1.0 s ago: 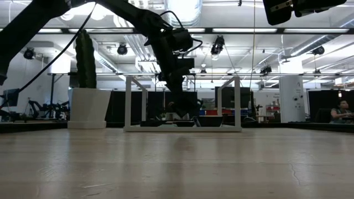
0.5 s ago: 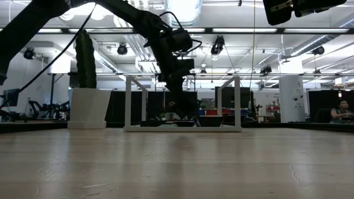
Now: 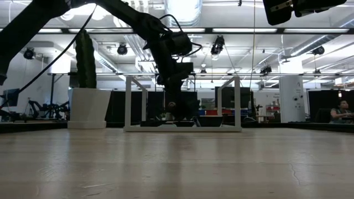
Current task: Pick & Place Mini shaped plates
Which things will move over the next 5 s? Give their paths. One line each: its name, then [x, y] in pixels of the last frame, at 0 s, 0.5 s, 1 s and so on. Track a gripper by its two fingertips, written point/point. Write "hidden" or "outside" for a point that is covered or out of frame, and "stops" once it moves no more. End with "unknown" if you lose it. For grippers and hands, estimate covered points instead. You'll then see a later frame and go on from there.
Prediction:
robot's left gripper: [182, 105]/[182, 105] [182, 104]/[183, 104] [170, 110]/[171, 111] [172, 116]/[173, 117] [168, 117]/[169, 118] [175, 117]/[176, 118] [176, 115]/[178, 115] [185, 67]/[185, 67] outside outside outside
robot's right gripper: [303, 7]/[303, 7] [303, 7]/[303, 7] [303, 7]/[303, 7] [302, 7]/[302, 7] [302, 7]/[302, 7] [302, 7]/[302, 7] [303, 4]/[303, 4] outside outside outside outside

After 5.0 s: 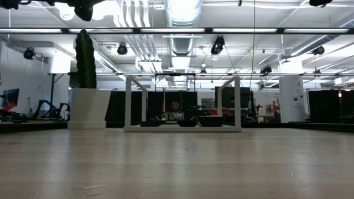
robot's left gripper: outside outside outside [84, 1]/[84, 1] [89, 25]/[89, 25] [89, 38]/[89, 38] stops
robot's right gripper: outside outside outside outside outside [303, 18]/[303, 18] [301, 27]/[301, 27] stops

